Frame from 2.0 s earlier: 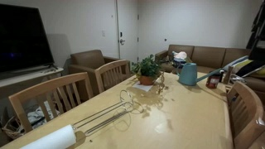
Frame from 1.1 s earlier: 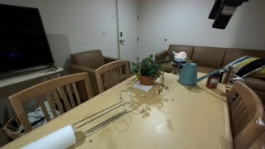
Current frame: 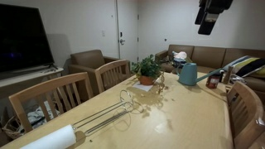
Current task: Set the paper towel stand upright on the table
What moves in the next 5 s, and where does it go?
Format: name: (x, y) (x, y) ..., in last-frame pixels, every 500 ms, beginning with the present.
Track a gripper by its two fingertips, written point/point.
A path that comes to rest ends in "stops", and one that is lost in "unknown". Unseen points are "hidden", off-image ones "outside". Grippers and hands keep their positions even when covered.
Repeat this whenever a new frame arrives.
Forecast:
gripper: (197, 24)/(202, 33) (177, 24)/(176, 36) (154, 32)/(152, 45) (146, 36)/(145, 48) (136, 41)/(136, 54) (104, 58)/(106, 72) (100, 77)/(105, 91) (100, 81)/(106, 94) (103, 93)/(110, 107) (103, 107)/(111, 122) (103, 104)/(113, 117)

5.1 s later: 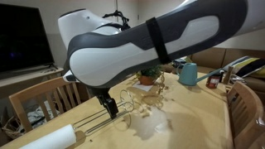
gripper: (103, 104)/(113, 117) (103, 105)/(113, 117) (101, 110)/(114, 121) (107, 109)/(120, 118) (111, 111)/(124, 119) (110, 110)/(124, 119) (109, 108)/(122, 116) (111, 110)/(124, 118) (111, 110)/(124, 119) (111, 110)/(124, 118) (110, 106)/(123, 115)

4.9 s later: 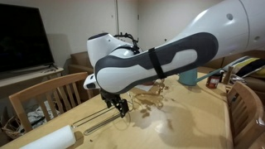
chrome wire paper towel stand: (107, 113) (106, 113) (106, 113) (105, 113) (102, 111) (101, 109) stops
gripper: (110, 107)/(123, 116) (112, 106)/(124, 114) (113, 110)/(126, 118) (115, 110)/(127, 118) (114, 111)/(126, 119) (112, 106)/(124, 115) (113, 103)/(125, 111) (115, 105)/(127, 113) stops

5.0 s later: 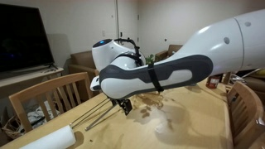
gripper: (115, 105)/(127, 113) (115, 105)/(127, 113) (116, 104)/(128, 112) (118, 104)/(130, 112) (120, 103)/(132, 110) (121, 103)/(132, 110) (116, 98)/(127, 106) (118, 98)/(129, 106) (122, 99)/(133, 106) (124, 101)/(132, 106) (128, 103)/(130, 104)

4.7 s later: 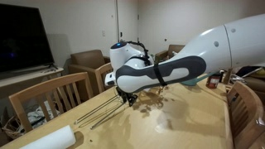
chrome wire paper towel stand: (106, 107) (103, 108) (99, 109) (93, 105) (88, 97) (90, 100) (95, 110) (98, 112) (101, 111) (104, 115) (110, 127)
white paper towel roll: (47, 143) (45, 144) (42, 145) stops
gripper: (125, 102)/(131, 105) (129, 103)/(129, 104) (124, 104)/(125, 105) (117, 98)/(118, 99) (111, 95)/(112, 95) (111, 103)/(112, 104) (117, 116)/(118, 116) (120, 120)/(121, 121) (121, 121)/(122, 122) (122, 122)/(126, 125) (121, 119)/(133, 125)

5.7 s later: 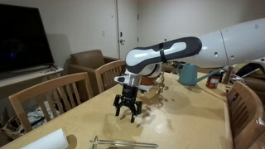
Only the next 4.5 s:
gripper: (118, 116)/(132, 122) (118, 116)/(132, 122) (112, 116)/(127, 122) (102, 112)/(117, 119) (99, 109)/(113, 117) (100, 112)/(115, 120) (89, 111)/(107, 118) (83, 104)/(101, 112) (86, 102)/(104, 110) (86, 110)/(104, 117)

